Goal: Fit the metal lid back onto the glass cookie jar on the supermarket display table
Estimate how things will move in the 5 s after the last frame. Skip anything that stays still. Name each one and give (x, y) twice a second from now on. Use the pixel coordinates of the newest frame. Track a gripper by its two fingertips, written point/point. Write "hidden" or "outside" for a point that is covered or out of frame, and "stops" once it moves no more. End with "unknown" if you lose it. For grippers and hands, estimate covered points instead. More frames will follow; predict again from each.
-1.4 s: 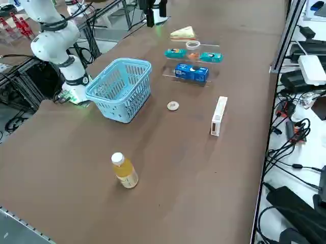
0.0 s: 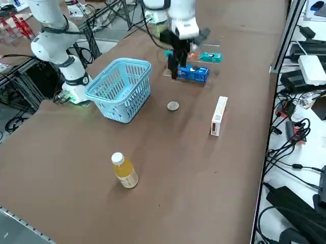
round metal lid with knob: (173, 106) (173, 106) (173, 106) (173, 106) (173, 106) (173, 106) (175, 101) (178, 92) (181, 83) (185, 67) (189, 48)
black two-finger gripper: (174, 79)/(183, 69) (174, 88)/(181, 78) (173, 97)/(180, 87) (172, 106)/(179, 96) (172, 107)/(177, 98) (171, 107)/(176, 101) (172, 103)/(176, 98) (176, 94)/(180, 89) (179, 84)/(183, 79) (183, 68)/(187, 63) (187, 49)/(191, 45)

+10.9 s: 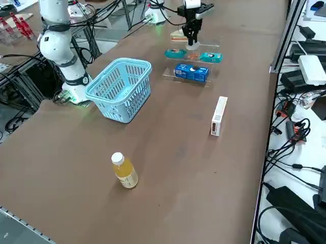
black two-finger gripper: (191, 45)/(196, 42) (191, 45)/(196, 42) (191, 45)/(196, 42) (191, 45)/(196, 42) (190, 45)/(196, 42) (189, 46)/(196, 42) (188, 44)/(196, 39) (184, 38)/(193, 32) (178, 31)/(188, 25) (162, 23)/(173, 15) (147, 16)/(160, 7)

